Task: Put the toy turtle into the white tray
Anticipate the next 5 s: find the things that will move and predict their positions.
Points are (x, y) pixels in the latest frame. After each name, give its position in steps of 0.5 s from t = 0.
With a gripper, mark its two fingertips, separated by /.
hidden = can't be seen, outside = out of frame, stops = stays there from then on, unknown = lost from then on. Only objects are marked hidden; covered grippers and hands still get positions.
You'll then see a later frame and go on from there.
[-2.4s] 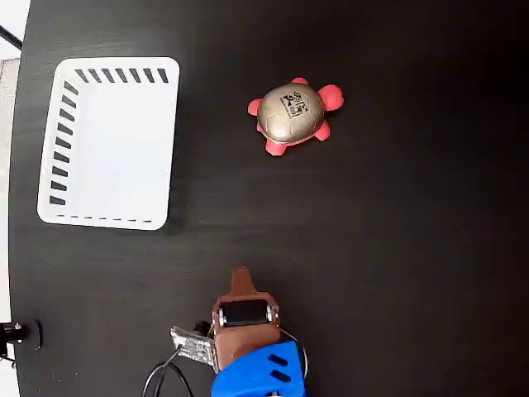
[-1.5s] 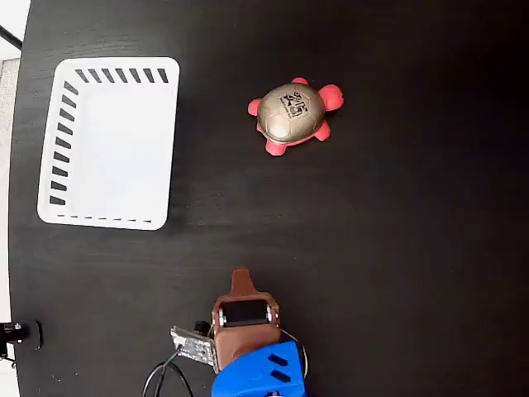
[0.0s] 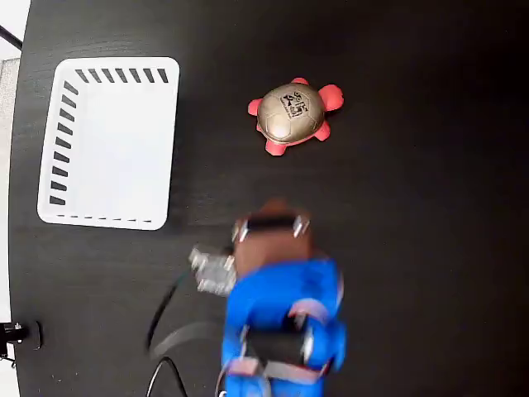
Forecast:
toy turtle with gold shell: (294, 115) (294, 115) (294, 115) (294, 115) (294, 113) (295, 108) (297, 107) (291, 106) (211, 106) (136, 125) (111, 135)
brown gripper on blue arm: (274, 200)/(275, 209) (288, 152)/(294, 178) (285, 114)/(295, 161) (292, 85)/(306, 149) (290, 88)/(305, 149) (290, 85)/(304, 143) (291, 82)/(304, 135) (284, 81)/(297, 132) (200, 83)/(222, 136) (120, 105)/(149, 153) (95, 116)/(125, 160)

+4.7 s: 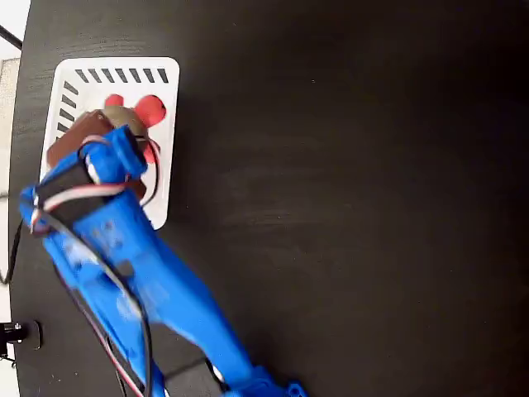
toy turtle with gold shell: (115, 133) (109, 135) (103, 138) (112, 144) (122, 150) stops
brown gripper on blue arm: (98, 114)/(129, 160) (93, 117)/(123, 161) (88, 120)/(117, 162) (87, 120)/(121, 169) (87, 121)/(125, 177) (102, 129)/(134, 179) (169, 157)/(174, 173) (236, 207)/(237, 216) (249, 238)/(249, 246) (249, 251)/(249, 258) (249, 263)/(249, 270)

